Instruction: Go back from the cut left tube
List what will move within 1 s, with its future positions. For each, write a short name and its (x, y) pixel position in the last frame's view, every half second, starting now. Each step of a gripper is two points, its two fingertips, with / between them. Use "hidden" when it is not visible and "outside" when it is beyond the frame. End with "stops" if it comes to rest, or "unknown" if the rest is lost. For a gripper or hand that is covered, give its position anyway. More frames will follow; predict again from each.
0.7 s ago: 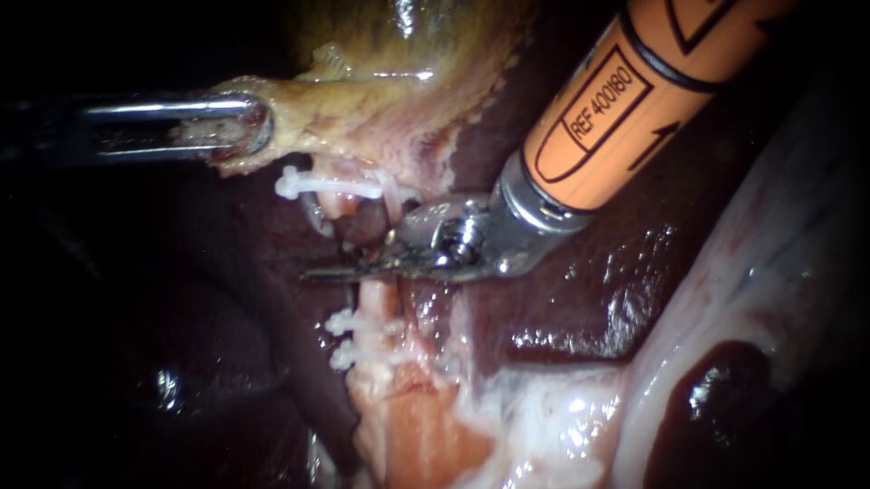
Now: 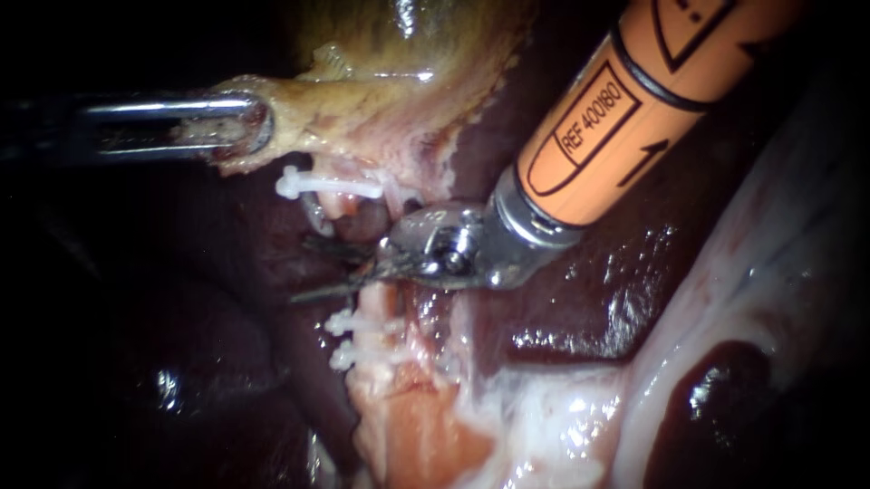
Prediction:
right gripper: (302, 242)/(290, 299) (425, 250)/(453, 326) (516, 234)/(544, 313)

